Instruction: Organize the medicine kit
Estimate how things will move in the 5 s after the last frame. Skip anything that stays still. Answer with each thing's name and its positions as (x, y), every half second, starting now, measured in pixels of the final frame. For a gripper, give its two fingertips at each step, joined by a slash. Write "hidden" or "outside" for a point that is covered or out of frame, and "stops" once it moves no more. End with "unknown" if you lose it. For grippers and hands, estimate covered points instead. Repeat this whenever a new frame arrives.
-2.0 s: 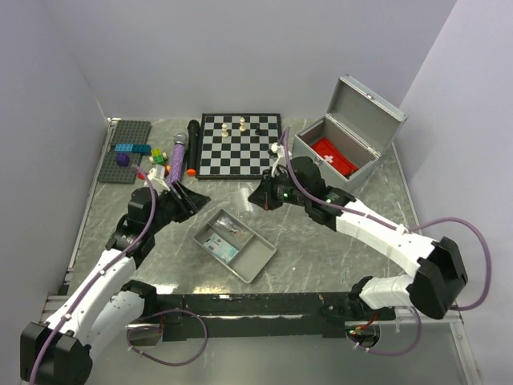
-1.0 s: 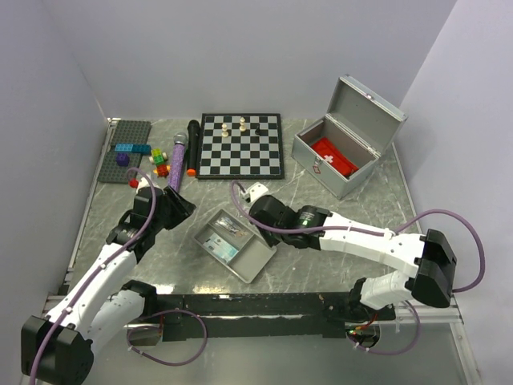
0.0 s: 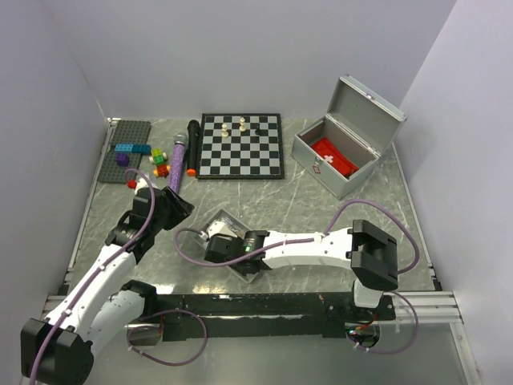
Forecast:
silver medicine case: (348, 137) (348, 137) (348, 137) (348, 137) (348, 137) (348, 137) (348, 137) (348, 137) (348, 137) (355, 162) (343, 195)
robot's left gripper: (181, 213)/(191, 206) (181, 213)/(191, 206) (181, 213)/(191, 206) (181, 215)/(191, 208) (182, 215)/(192, 208) (186, 217)/(196, 211) (193, 214)/(201, 209) (198, 215)/(207, 210) (201, 220)/(209, 215) (202, 221)/(210, 216) (202, 225)/(211, 221)
robot's right gripper: (247, 261)/(247, 261) (239, 275)/(251, 258) (257, 252)/(258, 252) (251, 264)/(254, 261) (248, 267)/(253, 262) (240, 265)/(252, 253) (294, 187)/(315, 187) (304, 142)/(326, 144) (313, 159)/(324, 158) (314, 179)/(321, 178) (295, 214)/(300, 212)

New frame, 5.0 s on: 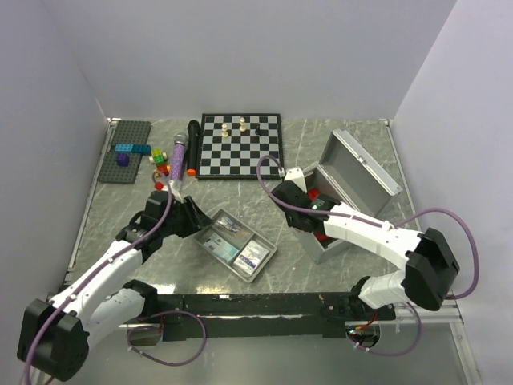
white gauze packet: (251, 257) (251, 257) (251, 257) (248, 247) (244, 231) (225, 219) (216, 214) (217, 213) (239, 202) (275, 224) (291, 233)
grey divided tray: (235, 245) (235, 245) (235, 245) (231, 238) (223, 225) (201, 217) (191, 213) (194, 211) (218, 195) (258, 210) (276, 216)
silver medicine case: (343, 196) (338, 202) (337, 203) (337, 203) (337, 203) (337, 203) (320, 211) (298, 218) stops
robot's left gripper: (203, 226)/(213, 222) (225, 235)/(235, 235) (230, 245)/(240, 249) (239, 252)/(239, 252) (231, 233)/(231, 233) (207, 222)/(207, 222) (200, 219)/(200, 219) (199, 218)/(199, 218) (231, 204)/(231, 204) (267, 219)/(267, 219) (277, 224)/(277, 224)
robot's right gripper: (295, 216)/(300, 214) (294, 221)/(311, 216) (298, 223)/(316, 218) (300, 224)/(317, 219) (293, 225)/(312, 218) (285, 233)/(299, 225) (265, 239)/(270, 233) (248, 255)/(262, 234) (281, 229)/(302, 205) (286, 226)/(309, 206) (285, 234)/(305, 211)

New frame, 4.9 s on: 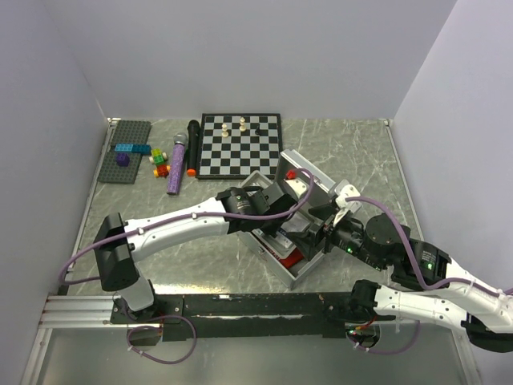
white gauze packet: (289, 232) (297, 239) hidden hidden hidden hidden hidden (300, 249) stops
grey divided tray: (274, 215) (282, 221) (286, 228) (286, 230) (286, 231) (285, 232) (285, 233) stops
silver medicine case: (298, 218) (298, 218) (298, 218) (298, 218) (297, 219) (296, 219) (296, 219) (295, 219) (295, 219) (294, 219) (288, 223)
robot's left gripper: (275, 224)/(275, 224) (285, 230)/(285, 230) (288, 237)/(288, 237) (288, 238)/(288, 238) (290, 241)/(290, 241) (289, 240)/(289, 240) (285, 237)/(291, 241) (268, 218)/(282, 227) (216, 221)/(231, 221) (223, 231)/(235, 231) (225, 232)/(237, 232)
robot's right gripper: (284, 232)/(305, 210) (284, 236)/(304, 213) (283, 238)/(303, 216) (283, 239)/(302, 217) (282, 240)/(301, 218) (282, 241)/(301, 218) (282, 241)/(302, 219) (280, 236)/(301, 215) (302, 175)/(332, 173) (303, 170)/(333, 171) (286, 183)/(312, 179)

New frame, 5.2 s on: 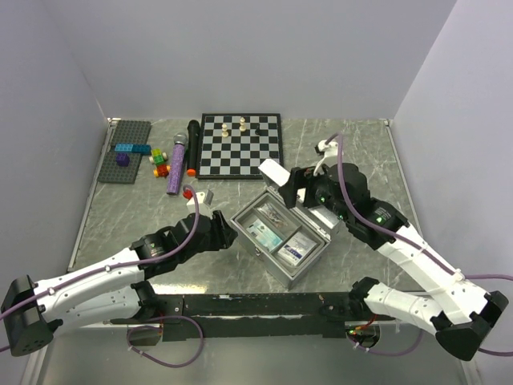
robot's left gripper: (225, 233)/(236, 232) (225, 234)/(235, 233) (220, 239)/(231, 238) (226, 242)/(236, 243) (241, 237)/(250, 239) (238, 239)/(247, 246) (254, 247)/(260, 257) (256, 256)/(263, 263) (263, 248)/(269, 258) (266, 248)/(273, 259) (269, 249)/(275, 261)
robot's right gripper: (279, 189)/(304, 183) (273, 205)/(297, 198) (266, 222)/(290, 213) (272, 224)/(296, 216) (278, 208)/(303, 204) (284, 209)/(309, 205) (286, 214)/(311, 208) stops

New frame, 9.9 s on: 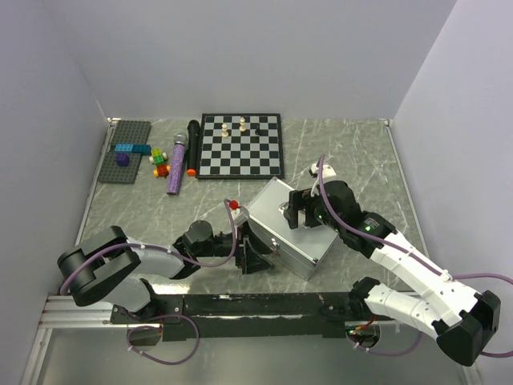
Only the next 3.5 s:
robot's left gripper: (272, 252)/(275, 266) (275, 247)/(278, 262) (276, 247)/(279, 261) (275, 245)/(279, 259) (277, 243)/(280, 257) (274, 239)/(278, 254) (243, 225)/(253, 236) (169, 195)/(186, 178)
robot's right gripper: (285, 214)/(310, 207) (285, 214)/(310, 208) (285, 214)/(310, 208) (285, 214)/(310, 208) (285, 214)/(310, 208) (286, 215)/(311, 208) (287, 215)/(312, 209) (297, 208)/(324, 206)

